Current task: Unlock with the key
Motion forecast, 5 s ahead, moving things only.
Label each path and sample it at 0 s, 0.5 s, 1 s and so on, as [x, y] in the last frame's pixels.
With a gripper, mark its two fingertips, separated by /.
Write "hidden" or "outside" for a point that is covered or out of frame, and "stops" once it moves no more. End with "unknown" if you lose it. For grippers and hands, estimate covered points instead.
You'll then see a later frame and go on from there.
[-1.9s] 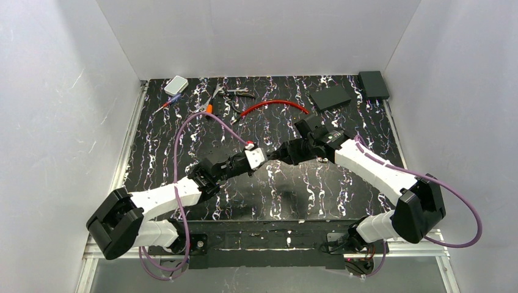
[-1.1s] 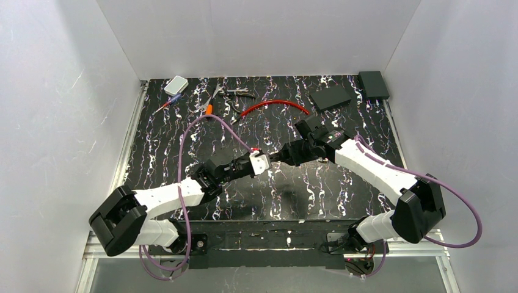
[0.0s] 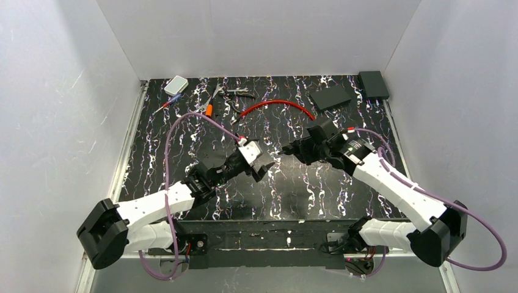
black padlock: [289, 150] [287, 149] [285, 148] [280, 147] [276, 146] [274, 145] [270, 143] [267, 140] [270, 139] [277, 139] [283, 139]
left gripper: [270, 157]/[275, 163] [271, 152]/[279, 163] [272, 148]/[283, 163] [274, 147]/[285, 161] [274, 148]/[284, 160] [273, 148]/[281, 160] [269, 145]/[275, 158] [265, 143]/[270, 154] stops
right gripper: [282, 147]/[284, 152] [281, 146]/[283, 151] [280, 146]/[282, 151] [275, 144]/[278, 151] [271, 142]/[275, 150] [267, 140]/[272, 149] [263, 142]/[268, 149] [260, 140]/[265, 147] [263, 139]/[268, 146] [270, 139]/[274, 145] [278, 139]/[281, 144]

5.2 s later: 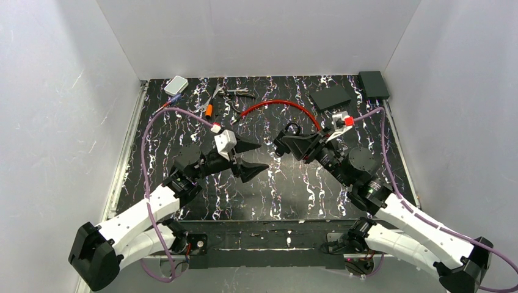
black padlock: [286, 139] [281, 139] [276, 140] [272, 140] [273, 138] [272, 139] [271, 142] [269, 147] [267, 153] [269, 158] [273, 164]
black-headed keys: [278, 152] [274, 153] [270, 154] [266, 154] [264, 153] [263, 154] [263, 158] [264, 162] hidden hidden hidden
left gripper: [261, 145]/[269, 166] [264, 147]/[270, 164] [267, 149]/[271, 162] [270, 151]/[272, 160] [269, 152]/[271, 157] [266, 147]/[271, 159] [264, 145]/[272, 167] [266, 150]/[273, 172] [269, 157]/[273, 170] [272, 159]/[273, 170] [275, 160]/[274, 169]
right gripper: [281, 138]/[283, 143] [276, 139]/[279, 144] [272, 140]/[274, 144] [268, 141]/[270, 145] [268, 139]/[270, 144] [266, 141]/[269, 145] [265, 145]/[267, 149] [263, 151]/[265, 155] [262, 156]/[263, 161] [276, 147]/[269, 155] [293, 136]/[277, 146]

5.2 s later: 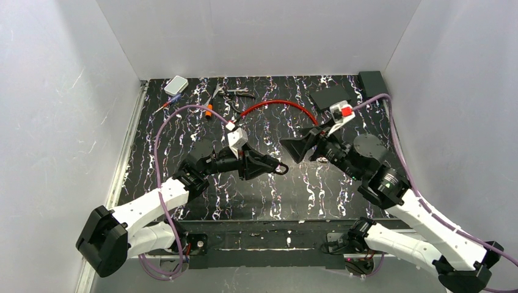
black padlock: [274, 166] [270, 158] [268, 155] [268, 155] [268, 155] [267, 155] [266, 156] [265, 157] stops
left gripper: [276, 161]/[274, 169] [273, 154]/[271, 162] [271, 151]/[270, 159] [271, 152]/[270, 160] [270, 152]/[269, 161] [268, 151]/[268, 160] [268, 152]/[267, 161] stops
right gripper: [301, 130]/[280, 142] [294, 143]/[280, 153] [285, 150]/[277, 157] [278, 150]/[273, 156] [272, 151]/[271, 158] [270, 151]/[269, 159] [269, 151]/[268, 160] [267, 152]/[268, 161] [265, 152]/[267, 162] [269, 151]/[269, 162] [273, 150]/[272, 163]

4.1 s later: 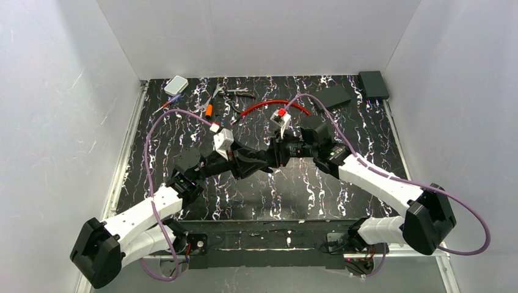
black padlock: [265, 159] [264, 159] [263, 160] [264, 162] [264, 163] [265, 163] [265, 166] [263, 162] [261, 149] [260, 136] [261, 134]
black-headed keys: [267, 170] [267, 171] [268, 171] [269, 173] [270, 176] [270, 176] [272, 179] [270, 178] [267, 165] [265, 150] [267, 146]
left gripper: [266, 155]/[268, 164] [266, 155]/[268, 165] [266, 155]/[268, 165] [267, 157]/[269, 166] [268, 158]/[269, 168] [268, 159]/[270, 168] [263, 145]/[270, 164] [241, 130]/[257, 148] [230, 125]/[250, 141] stops
right gripper: [265, 152]/[267, 162] [270, 151]/[270, 162] [274, 150]/[272, 163] [276, 148]/[274, 163] [271, 156]/[269, 169] [270, 160]/[266, 172] [268, 165]/[266, 174] [265, 161]/[265, 169] [261, 148]/[262, 155] [260, 133]/[264, 140] [271, 124]/[282, 132]

